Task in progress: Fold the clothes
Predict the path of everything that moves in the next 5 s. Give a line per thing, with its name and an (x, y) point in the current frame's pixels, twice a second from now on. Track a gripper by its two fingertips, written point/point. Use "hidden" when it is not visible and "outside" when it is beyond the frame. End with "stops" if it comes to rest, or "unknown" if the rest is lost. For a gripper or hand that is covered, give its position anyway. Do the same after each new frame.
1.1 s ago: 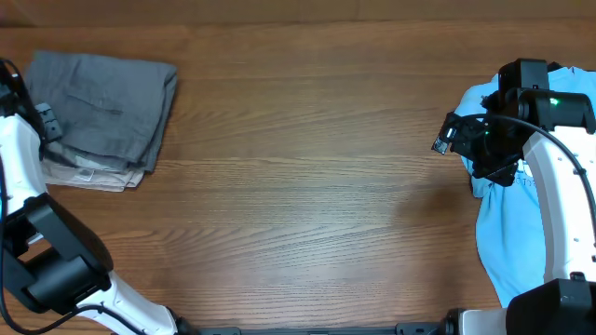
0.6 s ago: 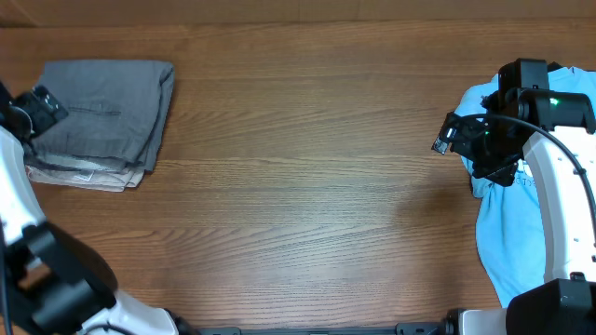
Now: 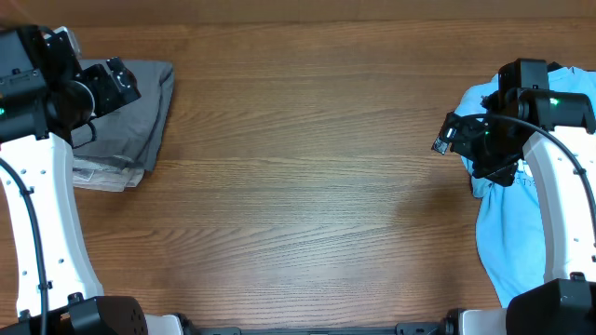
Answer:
robot's right gripper: (434, 148)/(478, 171) (434, 148)/(478, 171) (434, 148)/(478, 171) (444, 155)/(495, 171) (491, 249)/(551, 246) (476, 256)/(531, 248) (460, 193)/(512, 179) (432, 186)/(478, 175) (413, 193)/(458, 186) stops

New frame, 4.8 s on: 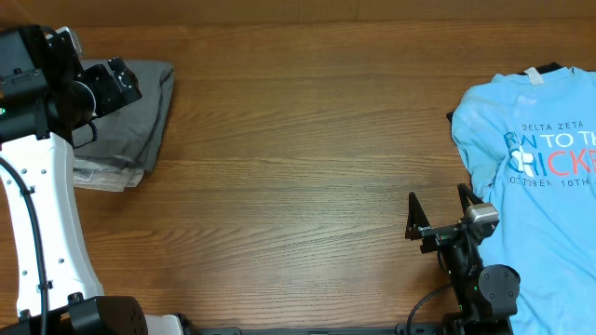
robot's left gripper: (89, 103)/(135, 79) (87, 102)/(134, 78) (73, 116)/(146, 109) (61, 261)/(149, 278) (145, 226)/(202, 232) (155, 185)/(209, 193) (163, 196)/(211, 196) stops

